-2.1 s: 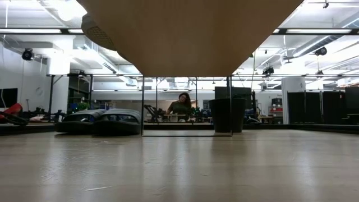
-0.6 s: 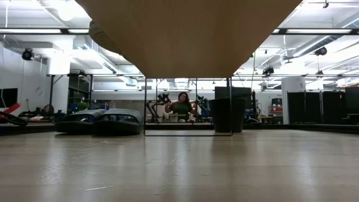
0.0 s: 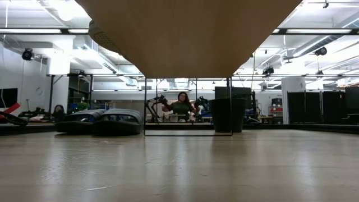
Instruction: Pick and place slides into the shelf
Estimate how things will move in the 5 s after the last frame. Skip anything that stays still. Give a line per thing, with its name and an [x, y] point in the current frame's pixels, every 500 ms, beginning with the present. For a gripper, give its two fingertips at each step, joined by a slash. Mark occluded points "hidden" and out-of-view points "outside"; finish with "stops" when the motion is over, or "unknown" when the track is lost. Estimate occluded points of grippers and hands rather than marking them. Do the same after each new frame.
left gripper: outside outside outside outside [70, 50]/[78, 48] [68, 58]/[76, 57] [66, 67]/[74, 66] [87, 64]/[91, 63] [95, 76]/[97, 74] [87, 91]/[95, 91] [79, 104]/[92, 105]

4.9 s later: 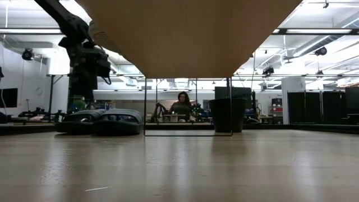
black slide sandal with white stripes: [82, 122] [82, 122] [82, 122] [82, 122] [82, 122] [81, 123] [79, 123] [78, 123] [78, 114] [78, 99] [77, 84]
left gripper: [78, 103]/[91, 105] [81, 106]/[94, 107] [84, 109]/[97, 109] [85, 112]/[98, 111] [78, 115]/[92, 115] [72, 118]/[88, 116] [72, 117]/[87, 116] [74, 116]/[84, 115] [74, 108]/[82, 107] [72, 93]/[79, 92] [70, 79]/[77, 78]

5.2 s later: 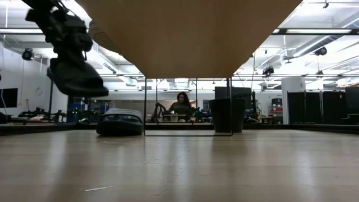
black slide sandal with white stripes: [77, 79] [77, 44] [76, 10] hidden hidden hidden hidden hidden hidden hidden hidden

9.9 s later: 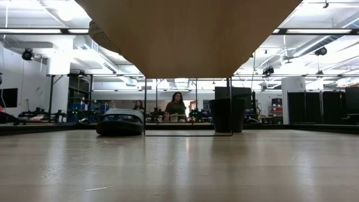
wooden shelf with black wire legs: [188, 41] [188, 41] [189, 41] [193, 41] stops

